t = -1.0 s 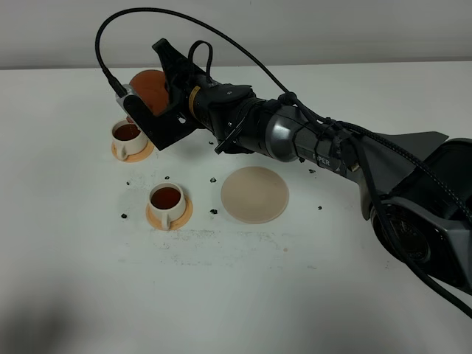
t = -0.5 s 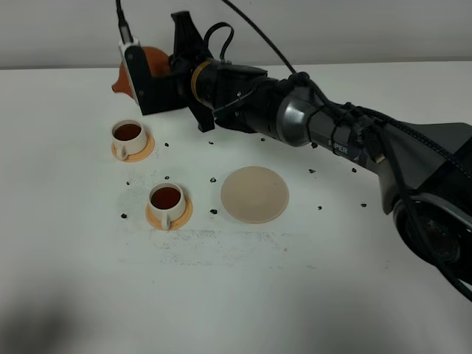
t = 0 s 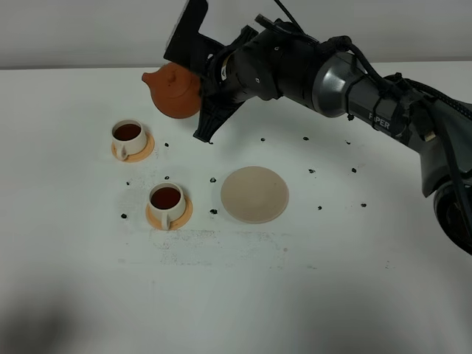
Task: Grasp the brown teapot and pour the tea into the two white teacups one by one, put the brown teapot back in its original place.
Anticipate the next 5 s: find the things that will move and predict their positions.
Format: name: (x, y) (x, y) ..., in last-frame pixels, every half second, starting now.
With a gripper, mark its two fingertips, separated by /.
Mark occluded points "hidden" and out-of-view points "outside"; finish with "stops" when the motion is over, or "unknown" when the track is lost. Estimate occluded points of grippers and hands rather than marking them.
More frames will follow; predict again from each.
brown teapot: (176, 90) (186, 124) (186, 118) (211, 131) (234, 160) (250, 180) (256, 185) stops
black robot gripper: (201, 97)/(204, 90) (207, 131)/(211, 124) (209, 126)/(212, 119) (234, 145)/(238, 138) (256, 177)/(260, 170) (270, 199)/(275, 192) (275, 204)/(281, 198) (276, 205)/(282, 199) (270, 195)/(276, 189) (275, 165)/(282, 160) (335, 80)/(340, 76)

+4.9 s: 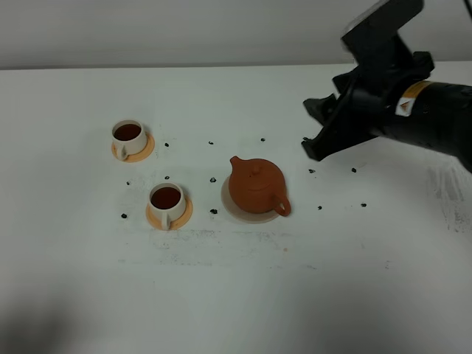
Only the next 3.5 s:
black robot gripper: (305, 104)/(310, 100) (395, 31)/(400, 27) outside outside outside outside outside outside

